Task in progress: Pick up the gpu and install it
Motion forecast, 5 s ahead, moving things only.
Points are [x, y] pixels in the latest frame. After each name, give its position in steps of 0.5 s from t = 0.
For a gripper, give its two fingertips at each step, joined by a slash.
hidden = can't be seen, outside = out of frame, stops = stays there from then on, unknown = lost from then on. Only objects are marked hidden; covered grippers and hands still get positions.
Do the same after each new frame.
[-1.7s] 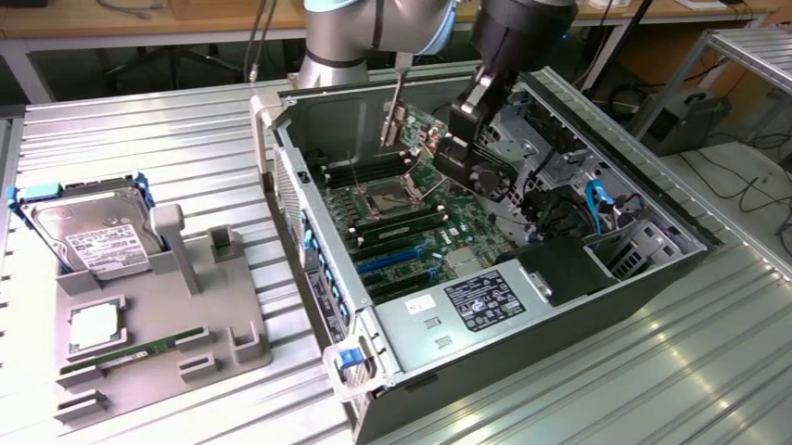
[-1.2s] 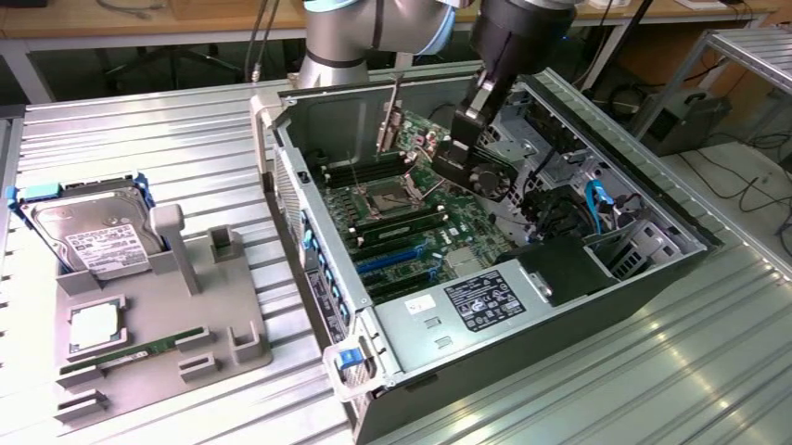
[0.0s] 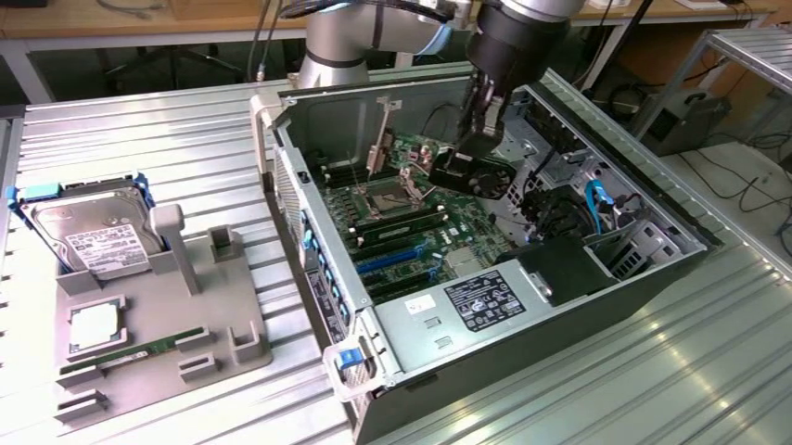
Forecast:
graphics card with black fan: [445, 162] [442, 165] [439, 169] [437, 172] [430, 179] [423, 185] [416, 192] [408, 199] [407, 202] stops
black robot gripper: [463, 158]/[468, 148] [462, 164]/[465, 153] [461, 168]/[462, 157] [459, 172]/[459, 161] [450, 179]/[450, 168] [442, 187]/[440, 176] [433, 194]/[431, 183] [423, 201]/[421, 190] [422, 205]/[419, 194] [422, 208]/[418, 197] [421, 211]/[417, 200]

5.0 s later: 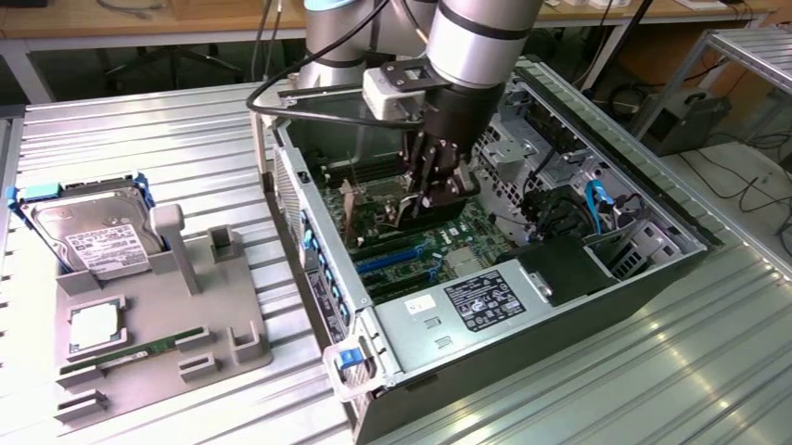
graphics card with black fan: [405, 208] [400, 215] [394, 223] [389, 231] [387, 235] [387, 238] [387, 240] stops
black robot gripper: [421, 211]/[417, 200] [416, 219]/[412, 208] [411, 227]/[407, 216] [405, 235]/[402, 224] [403, 240]/[400, 229] [404, 243]/[400, 231] stops

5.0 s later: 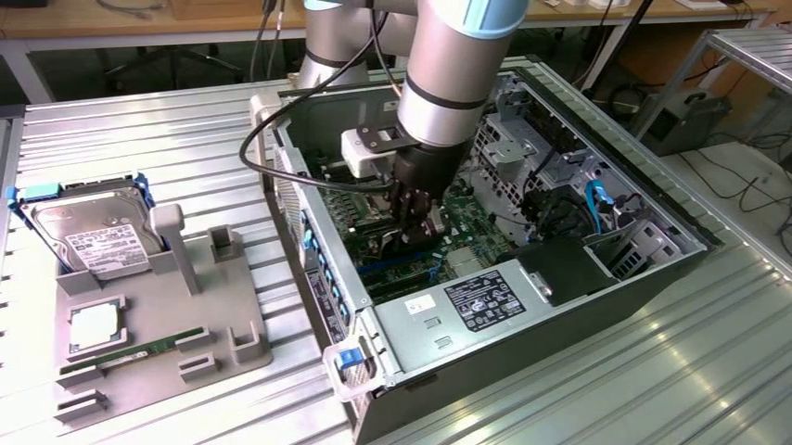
black robot gripper: [405, 248]/[401, 237] [405, 249]/[401, 238] [405, 250]/[400, 237] [406, 252]/[400, 235] [407, 254]/[399, 232] [408, 249]/[399, 226] [410, 239]/[401, 216] [404, 228]/[397, 211] [397, 227]/[393, 216] stops

